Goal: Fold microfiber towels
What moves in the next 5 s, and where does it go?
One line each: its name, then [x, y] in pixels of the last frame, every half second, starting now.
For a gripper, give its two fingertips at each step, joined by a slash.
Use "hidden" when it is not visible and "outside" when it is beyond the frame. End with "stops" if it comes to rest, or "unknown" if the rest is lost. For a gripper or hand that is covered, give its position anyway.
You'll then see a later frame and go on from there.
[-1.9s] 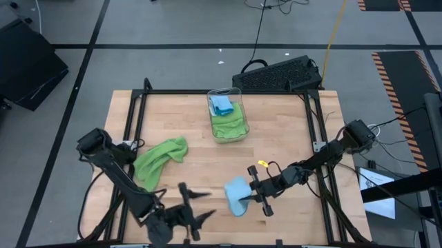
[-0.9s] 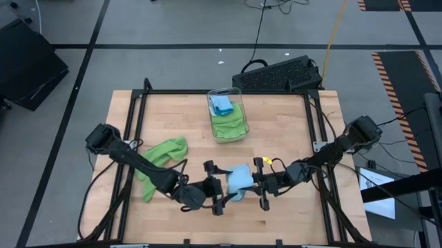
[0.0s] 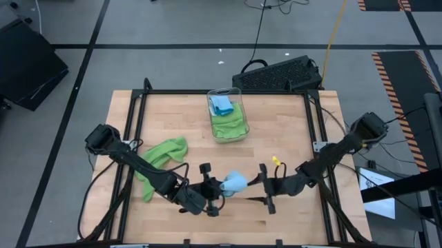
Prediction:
light blue towel: [233, 184] [230, 183] [229, 183] [229, 179] [230, 156] [231, 134] [229, 124] [228, 124] [233, 127] stops
robot's left gripper: [229, 184]/[230, 186] [227, 182]/[227, 184] [225, 183]/[225, 185] [224, 179]/[225, 186] [204, 167]/[209, 182] [203, 158]/[207, 167] stops
robot's right gripper: [245, 197]/[243, 186] [240, 183]/[240, 170] [231, 189]/[229, 176] [232, 180]/[231, 179] [233, 133]/[233, 131] [234, 116]/[234, 115] [232, 126]/[232, 125] [228, 119]/[228, 118] [235, 126]/[235, 125] [229, 123]/[228, 121] [231, 114]/[229, 106]

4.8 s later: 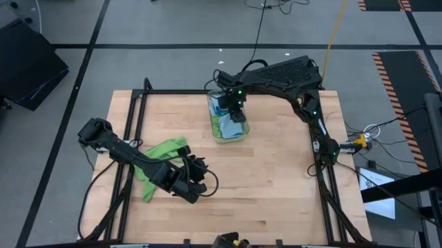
green towel: [157, 163] [157, 163] [157, 163] [157, 163] [157, 163] [159, 164] [167, 166] [193, 183] [216, 197] [224, 192] [226, 193]
robot's left gripper: [205, 158]/[208, 164] [204, 157]/[207, 164] [205, 155]/[208, 162] [204, 151]/[207, 157] [185, 146]/[193, 155] [162, 149]/[173, 156] [182, 154]/[182, 154] [215, 179]/[216, 180] [219, 190]/[219, 192] [225, 188]/[225, 189] [226, 190]/[227, 192]
robot's right gripper: [231, 119]/[230, 112] [220, 117]/[220, 113] [226, 119]/[226, 119] [229, 114]/[229, 114] [261, 144]/[261, 144] [263, 161]/[263, 161] [265, 170]/[264, 170] [266, 177]/[266, 177] [266, 186]/[266, 185] [256, 194]/[253, 184] [248, 197]/[246, 186]

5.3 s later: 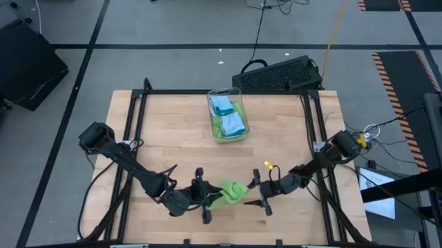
green towel: [227, 194] [228, 194] [232, 195] [238, 195] [240, 194] [243, 194] stops
robot's left gripper: [227, 191]/[228, 193] [227, 192]/[227, 194] [226, 192]/[227, 196] [225, 177]/[229, 189] [230, 184]/[234, 197] [233, 186]/[236, 199] [238, 181]/[242, 194] [242, 182]/[245, 194] [236, 181]/[237, 185] [229, 191]/[230, 198] [225, 191]/[228, 203]
robot's right gripper: [242, 203]/[239, 192] [241, 200]/[241, 199] [252, 195]/[252, 195] [262, 198]/[262, 198] [265, 198]/[265, 197] [266, 195]/[265, 195] [265, 193]/[265, 192] [265, 192]/[265, 192] [267, 194]/[267, 194] [270, 192]/[270, 192] [270, 192]/[270, 192]

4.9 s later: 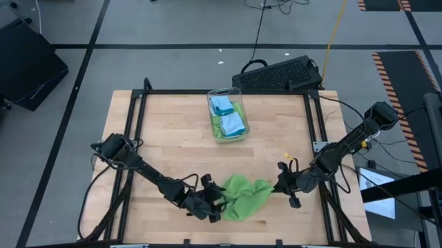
robot's left gripper: [225, 190]/[228, 202] [222, 192]/[226, 204] [214, 188]/[220, 199] [217, 190]/[221, 198] [220, 195]/[223, 202] [220, 198]/[222, 200] [215, 200]/[215, 201] [215, 193]/[215, 193] [214, 189]/[214, 189] [211, 183]/[211, 184] [212, 180]/[212, 181]
robot's right gripper: [270, 192]/[270, 192] [270, 192]/[270, 192] [270, 192]/[270, 192] [270, 192]/[270, 192] [270, 192]/[270, 192] [270, 192]/[270, 192] [271, 191]/[271, 191] [274, 194]/[273, 190] [285, 207]/[282, 201] [280, 201]/[277, 194] [271, 189]/[270, 181]

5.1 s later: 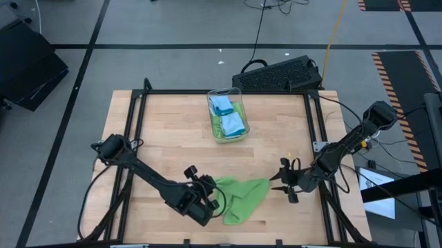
robot's left gripper: [213, 180]/[213, 180] [230, 191]/[230, 193] [241, 192]/[242, 193] [241, 192]/[242, 193] [242, 190]/[242, 191] [244, 185]/[245, 186] [238, 184]/[240, 190] [240, 190]/[243, 201] [248, 200]/[249, 211] [248, 185]/[251, 195] [240, 177]/[243, 186]
robot's right gripper: [271, 189]/[270, 181] [264, 186]/[263, 178] [256, 205]/[254, 196] [247, 203]/[246, 194] [248, 204]/[247, 197] [249, 198]/[249, 196] [260, 192]/[260, 192] [267, 190]/[267, 190] [267, 188]/[267, 187] [267, 188]/[267, 188] [270, 191]/[270, 191]

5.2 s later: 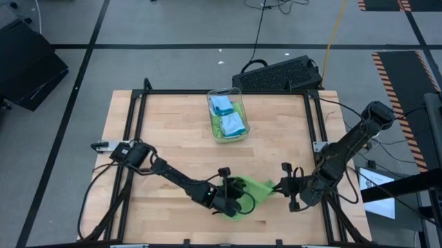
robot's left gripper: [242, 179]/[243, 184] [245, 191]/[245, 192] [253, 193]/[254, 201] [255, 185]/[259, 199] [255, 189]/[258, 205] [257, 183]/[262, 198] [258, 189]/[258, 190] [253, 196]/[253, 197] [252, 204]/[252, 204] [257, 217]/[257, 217] [256, 218]/[256, 218]
robot's right gripper: [271, 190]/[271, 190] [272, 189]/[272, 188] [270, 191]/[270, 191] [268, 191]/[268, 191] [267, 188]/[267, 188] [265, 183]/[265, 183] [265, 187]/[265, 187] [268, 197]/[268, 196] [274, 212]/[269, 203] [262, 230]/[258, 225] [258, 226]/[255, 223]

